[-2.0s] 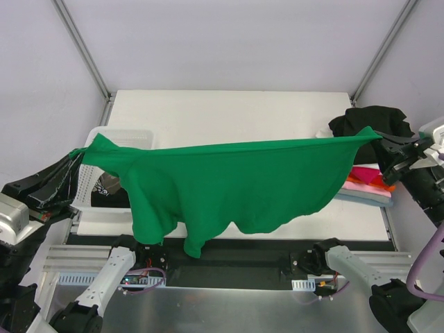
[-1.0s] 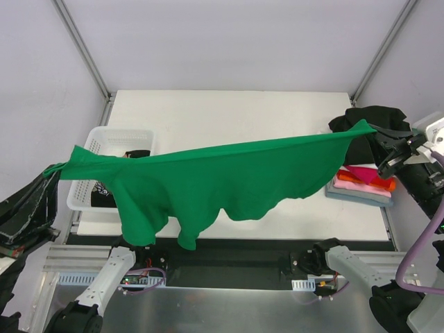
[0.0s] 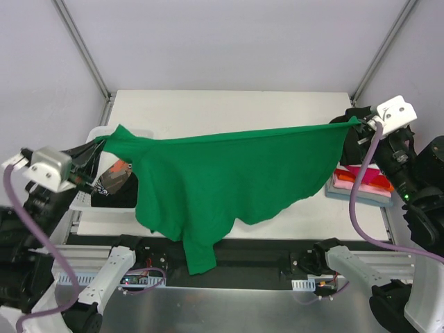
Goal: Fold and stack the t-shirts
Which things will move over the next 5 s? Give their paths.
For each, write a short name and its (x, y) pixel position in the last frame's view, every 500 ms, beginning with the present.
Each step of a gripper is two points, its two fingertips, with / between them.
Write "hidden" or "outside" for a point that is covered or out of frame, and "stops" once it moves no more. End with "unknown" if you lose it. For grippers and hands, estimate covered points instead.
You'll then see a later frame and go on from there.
green t-shirt: (228, 179) (226, 167) (226, 163) (225, 161) (224, 162) (225, 160) (224, 155) (223, 149) (222, 145) (221, 149) (221, 149)
robot's left gripper: (100, 133)/(102, 134) (121, 115)/(122, 116) (139, 98)/(140, 98) (153, 92)/(154, 93) (167, 94)/(168, 94) (170, 91)/(171, 91) (171, 85)/(172, 86) (171, 83)/(172, 83) (168, 77)/(172, 80) (156, 72)/(176, 84) (164, 104)/(185, 120)
robot's right gripper: (355, 120)/(355, 120) (345, 116)/(345, 116) (335, 107)/(335, 107) (318, 100)/(318, 100) (298, 103)/(298, 103) (295, 104)/(295, 104) (297, 99)/(297, 99) (297, 98)/(297, 98) (298, 92)/(299, 91) (298, 101)/(308, 90) (287, 128)/(298, 116)

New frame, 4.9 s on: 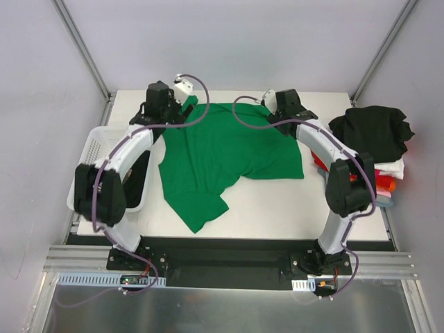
robot's left gripper: (160, 99)/(181, 115) (176, 152)/(191, 173) (189, 190)/(196, 215) (189, 207)/(193, 232) (195, 205)/(199, 229) (195, 207)/(200, 230) (195, 206)/(200, 229) (195, 206)/(200, 229) (195, 208)/(199, 226) (192, 216)/(193, 218) (187, 192)/(187, 193)
robot's right gripper: (289, 127)/(301, 115) (289, 167)/(298, 156) (291, 174)/(300, 164) (290, 178)/(298, 167) (290, 178)/(297, 168) (289, 177)/(296, 168) (294, 180)/(301, 171) (293, 176)/(300, 169) (294, 173)/(294, 173) (297, 184)/(297, 184) (304, 179)/(304, 179)

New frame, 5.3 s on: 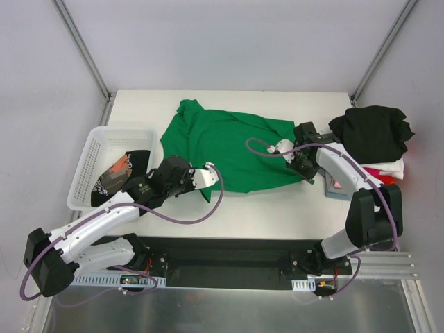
robot's left gripper: (186, 175)/(187, 177) (186, 156)/(186, 157) (185, 143)/(185, 144) (187, 144)/(188, 146) (185, 141)/(185, 142) (184, 139)/(184, 140) (184, 141)/(185, 142) (184, 140)/(184, 142) (185, 139)/(186, 143) (183, 132)/(186, 137) (188, 145)/(194, 161)
robot's right gripper: (306, 179)/(306, 179) (307, 168)/(307, 168) (303, 163)/(303, 163) (299, 158)/(299, 158) (299, 156)/(299, 156) (301, 155)/(301, 155) (301, 152)/(302, 151) (301, 150)/(304, 144) (300, 152)/(304, 145) (301, 157)/(304, 150) (299, 157)/(303, 150)

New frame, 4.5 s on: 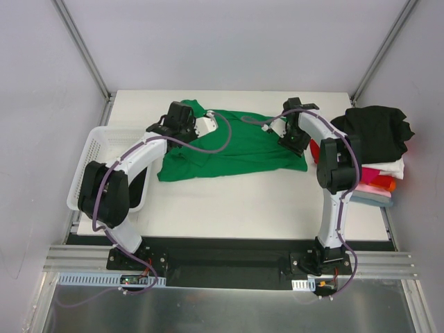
robot's left gripper: (183, 132)/(186, 137) (188, 144)/(193, 160) (195, 147)/(201, 165) (198, 149)/(203, 166) (199, 160)/(200, 162) (199, 159)/(200, 160) (199, 140)/(199, 141) (196, 128)/(200, 138) (191, 115)/(197, 128) (185, 121)/(192, 134) (184, 130)/(189, 142)

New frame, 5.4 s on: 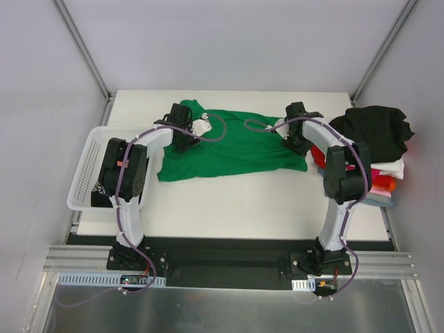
green t-shirt: (230, 144) (227, 142) (227, 141) (227, 141) (227, 141) (227, 141) (227, 141) (228, 143) (229, 147) (229, 159) (232, 167)
robot's left gripper: (178, 136)/(183, 147) (175, 127)/(181, 138) (171, 113)/(178, 123) (173, 95)/(181, 106) (179, 94)/(187, 106) (180, 92)/(188, 104) (179, 92)/(187, 104) (178, 97)/(187, 109) (177, 112)/(185, 124) (179, 128)/(187, 140) (181, 134)/(189, 148)
robot's right gripper: (304, 156)/(309, 150) (304, 156)/(309, 150) (304, 151)/(310, 145) (298, 130)/(304, 124) (292, 133)/(300, 123) (286, 130)/(294, 120) (278, 128)/(287, 117) (278, 135)/(286, 124) (280, 141)/(289, 130) (280, 157)/(287, 146) (284, 165)/(292, 153)

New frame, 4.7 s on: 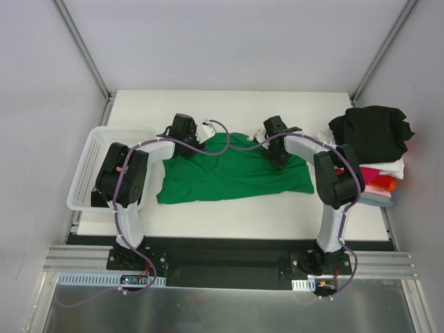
robot's left gripper: (183, 136)/(190, 149) (181, 130)/(188, 143) (178, 123)/(186, 136) (178, 123)/(186, 136) (172, 122)/(181, 135) (174, 105)/(184, 118) (183, 103)/(196, 116) (188, 110)/(202, 124) (193, 117)/(206, 131) (195, 118)/(204, 129) (200, 126)/(201, 127)
robot's right gripper: (283, 165)/(291, 153) (284, 164)/(292, 153) (289, 158)/(297, 149) (286, 161)/(292, 154) (289, 158)/(289, 158) stops

